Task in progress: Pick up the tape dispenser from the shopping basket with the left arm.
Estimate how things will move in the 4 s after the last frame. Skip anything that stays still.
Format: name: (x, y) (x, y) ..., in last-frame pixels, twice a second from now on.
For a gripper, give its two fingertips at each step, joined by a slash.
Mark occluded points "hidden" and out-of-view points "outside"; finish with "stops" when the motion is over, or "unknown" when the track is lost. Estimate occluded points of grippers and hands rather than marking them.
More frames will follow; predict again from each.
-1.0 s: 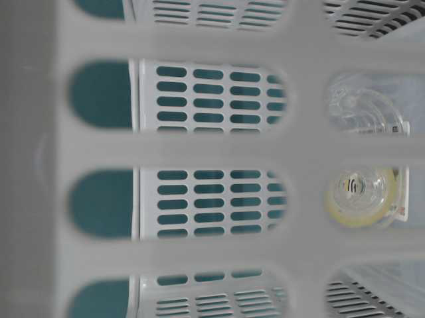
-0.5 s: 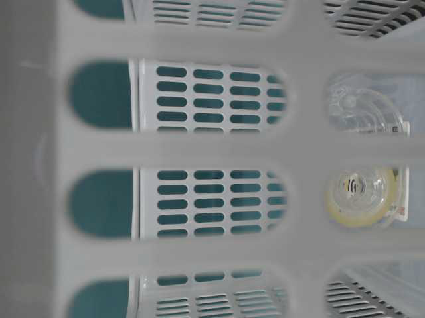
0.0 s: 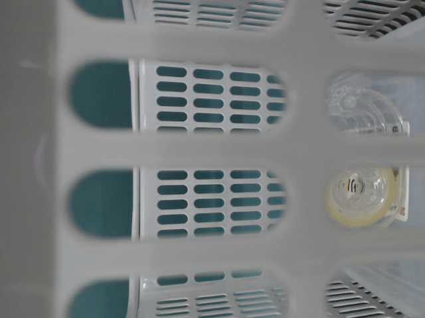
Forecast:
clear tape dispenser with yellowish roll: (364, 160) (364, 160) (364, 160) (364, 159) (115, 162) hidden hidden hidden hidden
robot gripper: outside outside (333, 191)/(299, 180) (384, 182)/(360, 179) outside outside outside outside outside

